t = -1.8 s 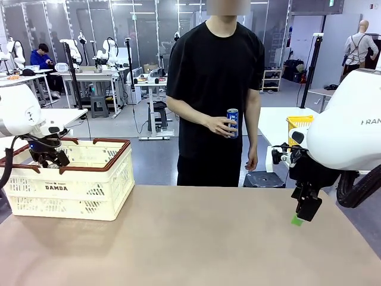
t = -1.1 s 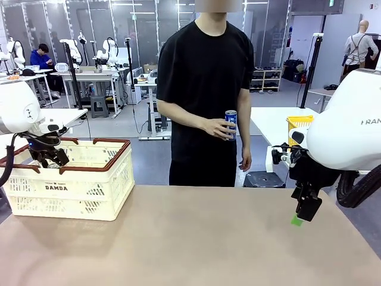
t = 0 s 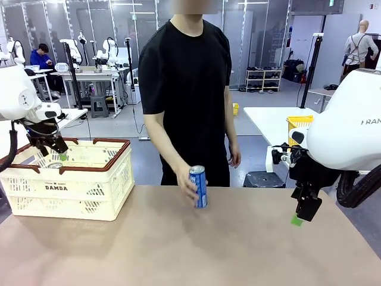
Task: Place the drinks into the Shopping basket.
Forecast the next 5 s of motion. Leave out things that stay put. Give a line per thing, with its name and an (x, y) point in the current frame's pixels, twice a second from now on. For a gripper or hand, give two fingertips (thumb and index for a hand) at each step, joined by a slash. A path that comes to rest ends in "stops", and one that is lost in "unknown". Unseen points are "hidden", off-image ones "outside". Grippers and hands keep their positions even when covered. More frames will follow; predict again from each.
blue drink can: (198, 187) (195, 205) (192, 219) stops
blue drink can: hidden hidden hidden hidden hidden hidden (270, 111) (250, 117) (215, 128) hidden hidden
hand on the left: (198, 175)/(197, 189) (201, 189)/(186, 203) (202, 199)/(178, 213) (198, 191)/(183, 201) (194, 184)/(188, 189) (193, 177)/(191, 182) (192, 172)/(192, 178) (188, 158)/(189, 165) (183, 138)/(184, 146) (179, 144)/(180, 151) (176, 153)/(176, 161)
hand on the right: (230, 164)/(235, 167) (231, 160)/(236, 164) (239, 155)/(244, 158) (268, 142)/(275, 144) (298, 129)/(306, 130) (300, 116)/(308, 119) (282, 104)/(291, 111) (255, 105)/(262, 115) (221, 116)/(226, 127) (209, 143)/(213, 152) (207, 157)/(210, 164)
robot's left gripper: (63, 159)/(46, 154) (67, 143)/(58, 132) (67, 158)/(74, 144) (58, 170)/(74, 155) (61, 169)/(77, 155) (105, 164)/(122, 149) (155, 172)/(172, 158) (169, 184)/(188, 173) (167, 182)/(185, 171) (181, 196)/(195, 182) (188, 204)/(199, 188)

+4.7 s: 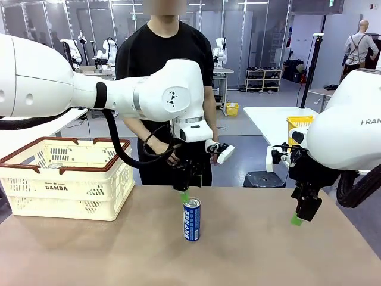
blue drink can: (192, 219) (192, 219) (192, 219) (192, 219) (192, 219) (192, 219) (192, 219) (192, 219) (192, 219) (194, 210) (194, 181)
hand on the left: (179, 153)/(179, 160) (174, 153)/(173, 161) (168, 152)/(168, 161) (168, 153)/(167, 161) (167, 152)/(167, 160) (164, 148)/(167, 156) (164, 146)/(168, 154) (166, 145)/(170, 154) (166, 145)/(171, 154) (169, 146)/(172, 153) (170, 146)/(174, 152)
hand on the right: (210, 158)/(214, 164) (205, 158)/(208, 165) (204, 160)/(207, 166) (205, 160)/(208, 167) (206, 160)/(209, 166) (208, 160)/(212, 166) (211, 162)/(214, 167) (213, 163)/(216, 168) (212, 163)/(215, 168) (208, 162)/(210, 168) (204, 162)/(206, 167)
robot's left gripper: (186, 201)/(199, 186) (187, 206)/(197, 188) (186, 208)/(192, 189) (185, 212)/(192, 193) (186, 216)/(192, 197) (189, 219)/(194, 200) (191, 221)/(196, 203) (192, 219)/(195, 209) (194, 216)/(194, 214) (195, 216)/(198, 205) (191, 182)/(197, 171)

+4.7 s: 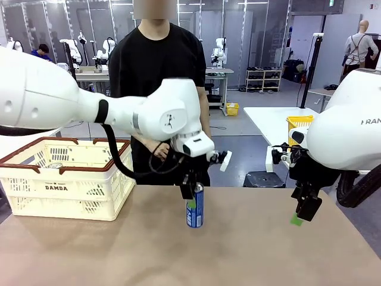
blue drink can: (195, 206) (193, 164) (190, 151) (190, 152) (176, 142) (118, 127) (75, 126) (54, 128) (56, 130) (65, 140) (68, 151)
blue drink can: hidden (170, 149) (170, 148) (171, 148) (175, 145) (178, 145) (180, 138) (179, 132) (174, 129) stops
hand on the left: (170, 146)/(173, 153) (170, 145)/(176, 152) (170, 145)/(176, 151) (171, 144)/(177, 151) (172, 142)/(178, 149) (177, 141)/(182, 148) (177, 136)/(184, 147) (174, 136)/(180, 147) (169, 139)/(173, 145) (166, 140)/(170, 145) (166, 140)/(171, 145)
hand on the right: (206, 162)/(208, 167) (203, 161)/(205, 166) (202, 161)/(204, 166) (204, 161)/(206, 166) (208, 161)/(210, 166) (189, 137)/(192, 152) (183, 125)/(188, 137) (181, 120)/(188, 126) (178, 116)/(182, 126) (174, 117)/(178, 128) (175, 117)/(179, 128)
robot's left gripper: (194, 205)/(198, 195) (191, 165)/(198, 155) (187, 150)/(195, 140) (187, 152)/(195, 142) (178, 146)/(185, 136) (115, 125)/(120, 114) (60, 127)/(62, 116) (50, 129)/(50, 119) (51, 131)/(52, 121) (63, 143)/(64, 134) (63, 152)/(66, 143)

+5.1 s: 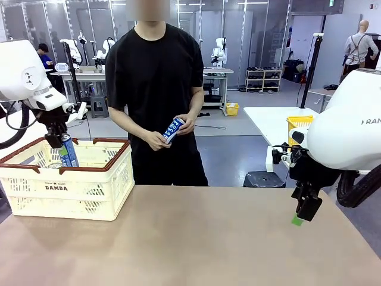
blue drink can: (68, 153) (72, 160) (77, 167) (80, 171) (81, 172) (82, 173) (82, 179) stops
blue drink can: (172, 130) (176, 131) (179, 132) (182, 133) (176, 134) (171, 134) (170, 134) (173, 133) (176, 132) stops
hand on the left: (166, 140)/(171, 145) (168, 140)/(174, 146) (172, 140)/(179, 147) (174, 141)/(181, 147) (167, 141)/(174, 148) (163, 142)/(170, 148) (162, 142)/(170, 148) (164, 141)/(172, 147) (168, 140)/(175, 146) stops
hand on the right: (175, 117)/(179, 128) (179, 118)/(183, 128) (183, 119)/(188, 127) (187, 120)/(190, 127) (180, 120)/(184, 129) (176, 120)/(179, 129) (176, 120)/(179, 129) (177, 119)/(182, 128) (180, 119)/(185, 128) stops
robot's left gripper: (63, 154)/(67, 146) (66, 163)/(70, 155) (73, 168)/(76, 160) (75, 171)/(79, 163) (77, 172)/(81, 164) (77, 173)/(81, 165) (78, 179)/(82, 171) (77, 181)/(82, 172) (76, 182)/(83, 170) stops

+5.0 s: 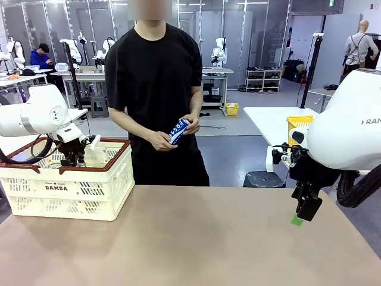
blue drink can: (179, 132) (181, 131) (188, 134) (191, 152) (190, 181) (190, 209) (188, 230) stops
hand on the left: (170, 139)/(177, 146) (177, 130)/(182, 136) (184, 133)/(190, 137) (188, 148)/(191, 155) (190, 174)/(187, 185) (193, 199)/(184, 214) (196, 209)/(187, 225) (201, 171)/(207, 180) (182, 180)/(180, 185) (174, 179)/(171, 183) (161, 178)/(156, 181)
hand on the right: (180, 119)/(187, 127) (182, 120)/(189, 130) (189, 123)/(196, 132) (200, 130)/(206, 139) (213, 141)/(217, 147) (226, 152)/(228, 156) (231, 156)/(233, 160) (231, 157)/(234, 161) (233, 161)/(237, 165) (230, 165)/(233, 169) (225, 168)/(227, 172)
robot's left gripper: (75, 180)/(83, 167) (76, 177)/(84, 164) (74, 156)/(84, 142) (91, 146)/(103, 132) (94, 151)/(108, 136) (96, 149)/(110, 135) (126, 155)/(142, 141) (137, 171)/(158, 157) stops

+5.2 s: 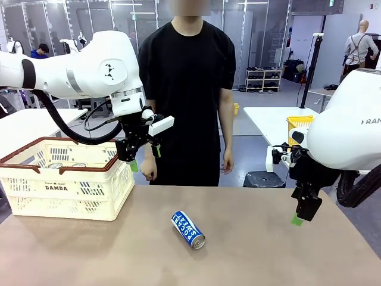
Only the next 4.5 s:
blue drink can: (189, 230) (189, 230) (189, 230) (189, 230) (189, 230) (189, 230) (189, 230) (188, 231) (188, 229) (181, 191)
hand on the left: (155, 178)/(150, 180) (144, 177)/(140, 180) outside outside outside outside outside outside outside (136, 176)/(132, 181)
hand on the right: (223, 170)/(225, 174) (212, 167)/(215, 172) (203, 167)/(206, 172) (196, 168)/(198, 172) (194, 166)/(196, 171) (195, 165)/(197, 170) (197, 166)/(198, 170) (197, 166)/(198, 170) (196, 165)/(198, 169) (201, 163)/(203, 167)
robot's left gripper: (137, 170)/(158, 156) (157, 185)/(179, 170) (166, 209)/(189, 195) (172, 227)/(194, 214) (174, 236)/(196, 223) (175, 236)/(197, 223) (180, 235)/(195, 225) (185, 235)/(192, 230) (182, 235)/(194, 227) (182, 200)/(193, 191)

